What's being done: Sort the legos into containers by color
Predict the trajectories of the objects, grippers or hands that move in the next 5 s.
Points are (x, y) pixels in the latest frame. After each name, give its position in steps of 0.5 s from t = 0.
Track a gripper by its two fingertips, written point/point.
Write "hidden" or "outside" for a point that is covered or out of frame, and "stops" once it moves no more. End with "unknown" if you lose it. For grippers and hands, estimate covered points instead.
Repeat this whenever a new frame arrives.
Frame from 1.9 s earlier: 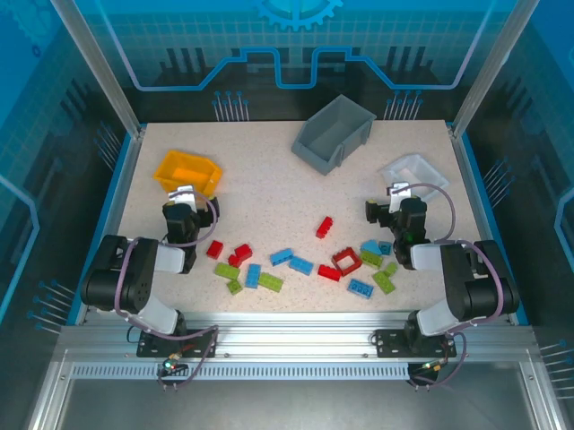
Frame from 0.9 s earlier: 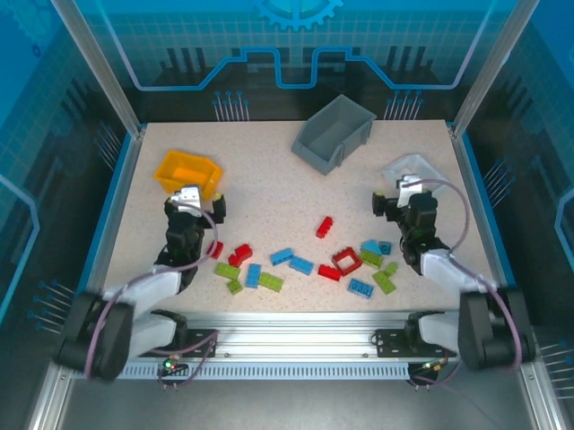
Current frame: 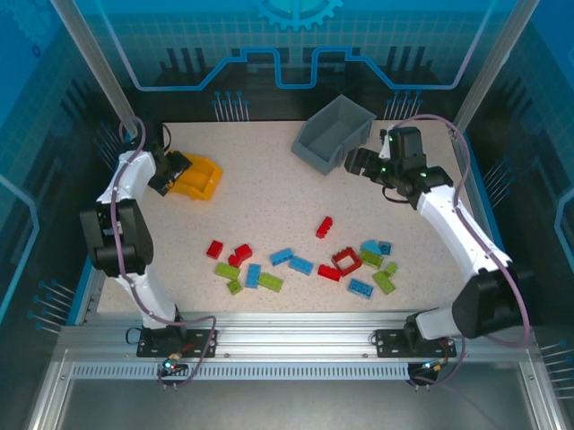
yellow bin: (188, 175) (188, 175) (201, 174) (222, 177) (242, 183) (245, 187) stops
gray bin: (334, 133) (334, 133) (329, 134) (317, 150) (301, 175) (297, 174) stops
translucent white bin: (414, 180) (414, 180) (414, 180) (414, 180) (414, 180) (414, 180) (414, 180) (414, 180) (411, 179) (407, 178) (403, 176)
robot's left gripper: (169, 187)/(185, 170) (176, 191)/(187, 180) (185, 187)/(189, 184) (205, 183)/(207, 182) (224, 188)/(226, 187) (225, 190)/(227, 189) (220, 196)/(230, 195) (216, 180)/(236, 176) (272, 212)/(291, 211) (279, 216)/(297, 216) (278, 214)/(296, 214)
robot's right gripper: (350, 160)/(374, 169) (341, 145)/(362, 154) (339, 136)/(354, 143) (342, 149)/(345, 150) (320, 173)/(323, 172) (318, 168)/(322, 167) (309, 169)/(326, 169) (408, 165)/(422, 177) (407, 178)/(409, 204) (404, 178)/(399, 199) (405, 187)/(405, 188)

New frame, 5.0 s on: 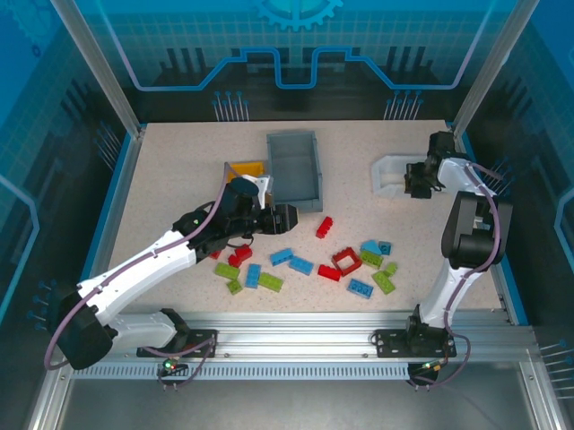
translucent white bin: (403, 176) (382, 179) (362, 182) (349, 184) stops
red lego brick: (324, 227) (324, 227) (324, 227) (324, 227) (324, 227) (324, 227) (324, 228) (325, 228) (325, 223) (341, 197) (347, 194)
robot's left gripper: (278, 214)/(296, 214) (269, 217)/(287, 217) (264, 222)/(282, 222) (264, 223)/(282, 223) (265, 224)/(283, 224) (261, 242)/(281, 246) (259, 244)/(279, 249) (260, 245)/(280, 249) (261, 242)/(282, 246) (277, 228)/(298, 231) (271, 230)/(293, 229)
robot's right gripper: (405, 187)/(405, 188) (392, 180)/(392, 181) (366, 181)/(367, 181) (363, 184)/(367, 184) (369, 171)/(382, 172) (325, 221)/(343, 223) (318, 227)/(333, 232) (320, 227)/(329, 230) (320, 226)/(326, 228) (343, 190)/(349, 191) (337, 190)/(350, 192)

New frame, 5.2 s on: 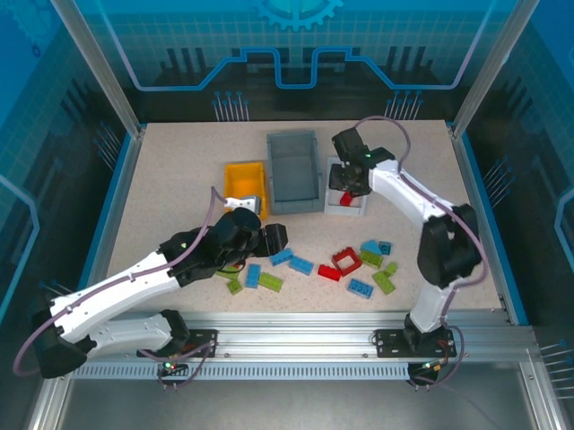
blue lego brick: (281, 256) hidden (281, 256) (281, 256) hidden hidden (248, 195) stops
robot's left gripper: (261, 235)/(283, 233) (264, 254)/(285, 263) (266, 252)/(281, 265) (276, 255)/(281, 259) (244, 212)/(251, 214) (240, 200)/(247, 200) (238, 193)/(257, 192) (292, 228)/(311, 236) (295, 241)/(315, 251) (289, 236)/(309, 245) (243, 219)/(268, 221)
robot's right gripper: (336, 183)/(349, 184) (298, 249)/(313, 239) (323, 260)/(341, 249) (323, 260)/(342, 251) (311, 249)/(330, 241) (298, 235)/(317, 228) (323, 238)/(344, 237) (390, 259)/(407, 270) (386, 264)/(399, 273) (391, 263)/(397, 267) (308, 209)/(315, 209)

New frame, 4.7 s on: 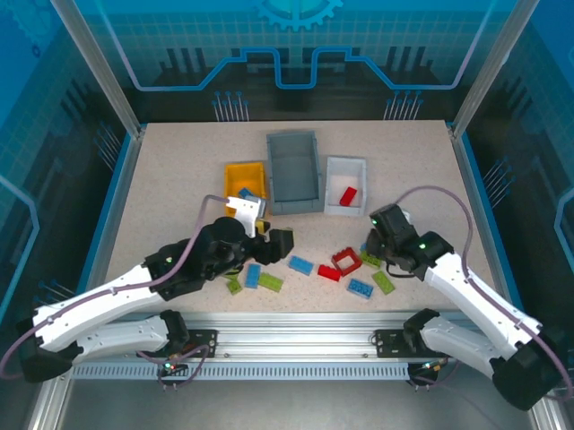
blue lego brick: (300, 265) (300, 265) (300, 265) (300, 265) (300, 265) (301, 264) (278, 243) hidden (242, 196) (240, 202) hidden
robot's left gripper: (270, 225)/(292, 232) (230, 226)/(256, 225) (224, 238)/(249, 234) (250, 250)/(272, 245) (289, 271)/(307, 254) (297, 274)/(307, 261) (287, 254)/(292, 248) (235, 185)/(241, 181) (237, 195)/(245, 192) (233, 195)/(248, 190) (251, 207)/(271, 204)
robot's right gripper: (373, 242)/(380, 244) (291, 200)/(297, 199) (287, 192)/(300, 191) (303, 195)/(320, 192) (336, 239)/(353, 230) (339, 248)/(356, 239) (336, 249)/(353, 241) (314, 241)/(331, 234) (315, 234)/(333, 230) (340, 237)/(358, 242) (318, 258)/(334, 255)

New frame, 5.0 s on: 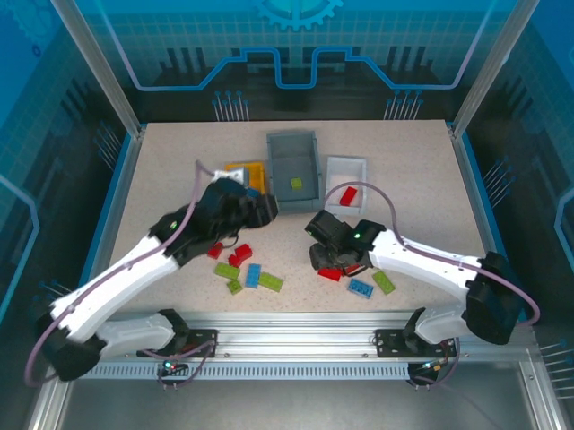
red lego brick: (329, 272) (329, 272) (328, 275) (327, 278) (341, 232) (346, 194) (340, 184) stops
robot's left gripper: (251, 206)/(272, 202) (229, 234)/(245, 231) (234, 232)/(250, 229) (235, 233)/(252, 229) (244, 232)/(261, 229) (295, 210)/(314, 211) (309, 210)/(329, 213) (276, 217)/(298, 217) (220, 272)/(241, 261) (223, 293)/(242, 281) (228, 291)/(239, 285)
robot's right gripper: (318, 258)/(334, 254) (313, 271)/(324, 260) (321, 274)/(329, 265) (321, 277)/(330, 268) (322, 254)/(329, 250) (341, 180)/(348, 181) (336, 178)/(346, 181) (343, 159)/(356, 162) (293, 268)/(305, 256) (283, 286)/(296, 271) (279, 287)/(293, 271)

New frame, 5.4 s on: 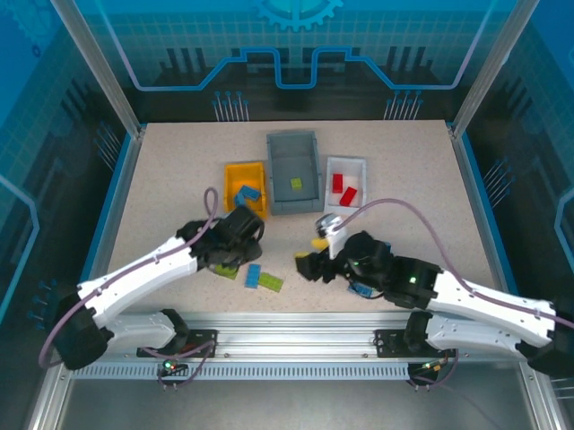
red lego window frame: hidden (346, 261) (346, 261) (346, 261) (346, 261) (346, 261) hidden hidden (347, 171) (346, 177) (343, 181)
robot's left gripper: (245, 255)/(253, 251) (296, 188)/(305, 187) (285, 190)/(301, 188) (285, 176)/(304, 174) (275, 224)/(290, 224) (269, 245)/(283, 244) (268, 248)/(282, 246) (286, 222)/(301, 222) (308, 206)/(324, 207) (301, 207)/(318, 208) (258, 243)/(278, 241)
robot's right gripper: (296, 255)/(312, 242) (336, 201)/(355, 199) (333, 204)/(352, 202) (341, 212)/(361, 211) (335, 241)/(348, 239) (336, 269)/(344, 265) (335, 260)/(335, 260) (337, 180)/(337, 180) (340, 166)/(340, 166) (336, 170)/(344, 171) (320, 170)/(333, 169)

